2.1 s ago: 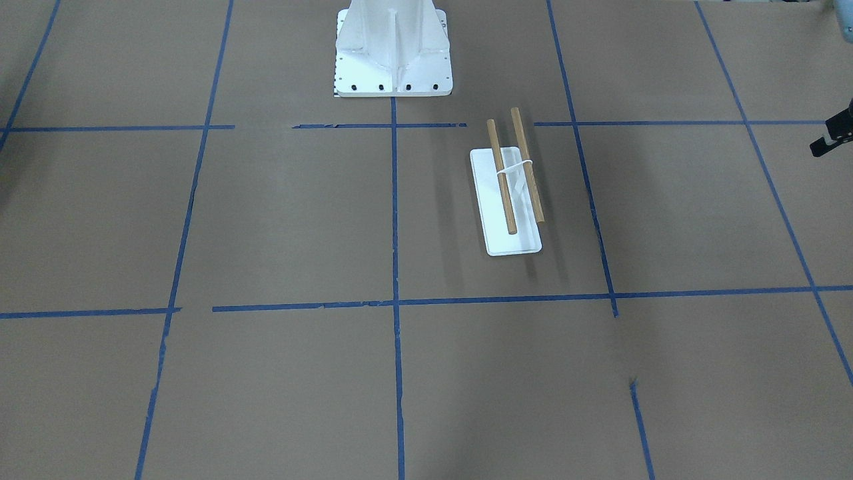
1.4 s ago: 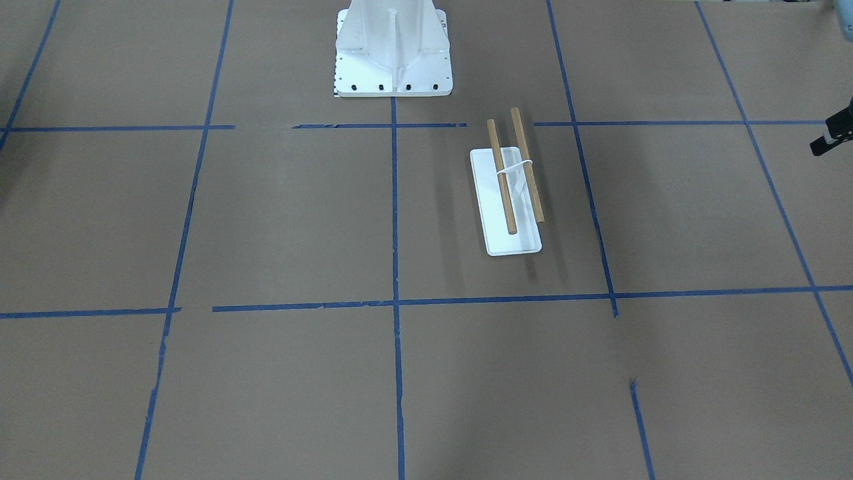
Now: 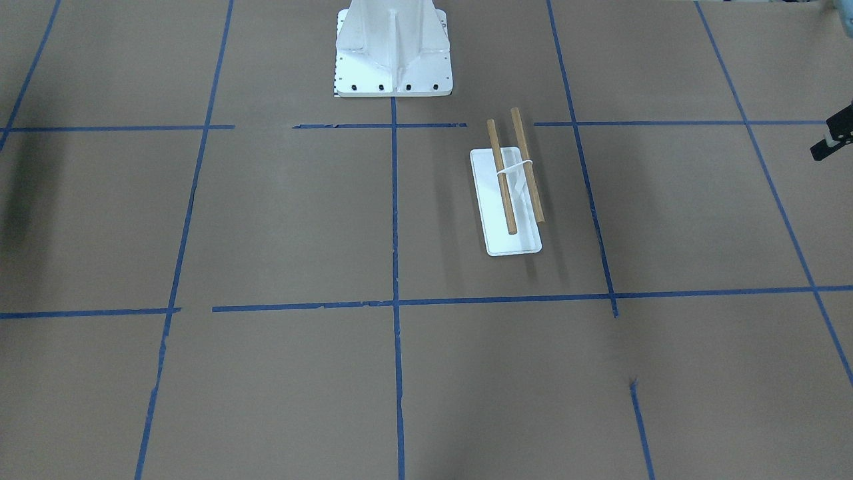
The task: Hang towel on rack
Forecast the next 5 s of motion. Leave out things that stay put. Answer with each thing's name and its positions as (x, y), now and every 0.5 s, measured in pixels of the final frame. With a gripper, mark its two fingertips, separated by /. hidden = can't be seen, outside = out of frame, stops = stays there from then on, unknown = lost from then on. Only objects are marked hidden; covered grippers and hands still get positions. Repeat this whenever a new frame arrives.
purple towel: hidden hidden (176, 166) (255, 153) (310, 143) (325, 136) (338, 130) (338, 129) (337, 128) (347, 134) (374, 154)
robot's left gripper: outside/(816, 156) (845, 175)/(791, 163) (701, 175)/(657, 168) (562, 155)/(521, 159) (455, 123)/(413, 133) (412, 120)/(367, 132) (390, 127)/(343, 142) (373, 135)/(338, 146) (359, 145)/(358, 145) (365, 141)/(364, 141) (379, 130)/(379, 130)
robot's right gripper: outside outside (146, 130)/(145, 131) (257, 114)/(256, 115) (312, 102)/(312, 102) (330, 95)/(329, 96) (336, 89)/(335, 90) (339, 84)/(338, 85) (336, 84)/(336, 85) (335, 84)/(321, 93) (319, 70)/(269, 102)

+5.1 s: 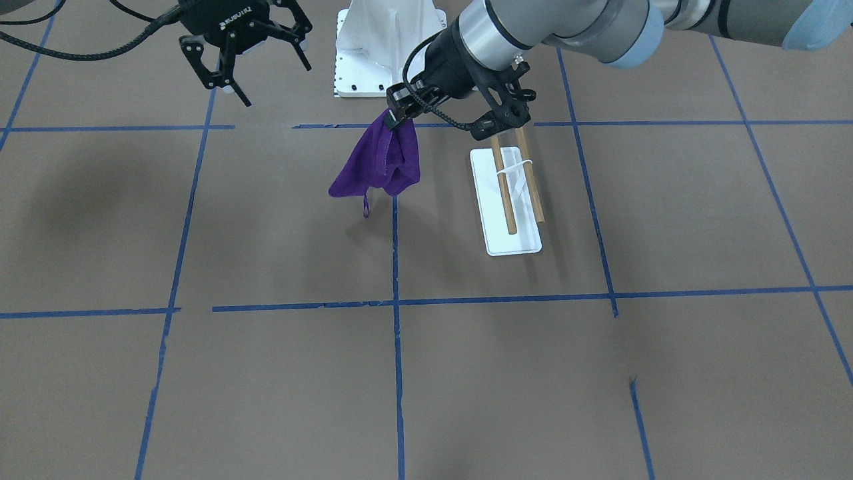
purple towel: (381, 160) (435, 158) (482, 157) (512, 158) (524, 161) (525, 164) (525, 167) (519, 167) stops
robot's left gripper: (390, 123)/(389, 123) (445, 103)/(445, 103) (511, 114)/(510, 114) (581, 140)/(581, 140) (595, 153)/(594, 153) (603, 161)/(602, 161) (612, 176)/(608, 177) (646, 181)/(618, 189) (728, 180)/(685, 177) (825, 168)/(775, 155) outside/(813, 132)
robot's right gripper: (303, 72)/(249, 104) (223, 109)/(163, 130) (185, 136)/(124, 149) (181, 143)/(119, 155) (176, 147)/(113, 159) (173, 150)/(110, 161) (169, 151)/(105, 161) (141, 157)/(75, 166) (33, 176)/outside outside outside

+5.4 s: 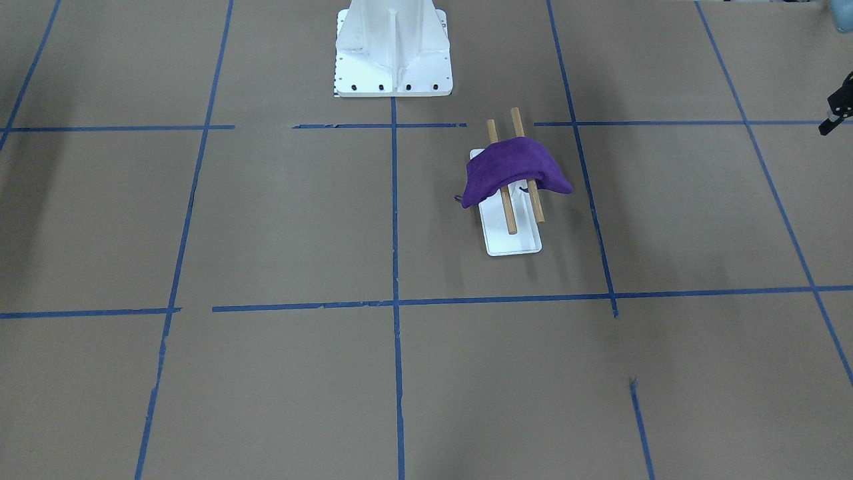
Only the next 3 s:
robot's left gripper: outside/(824, 132) outside/(846, 133) outside stops

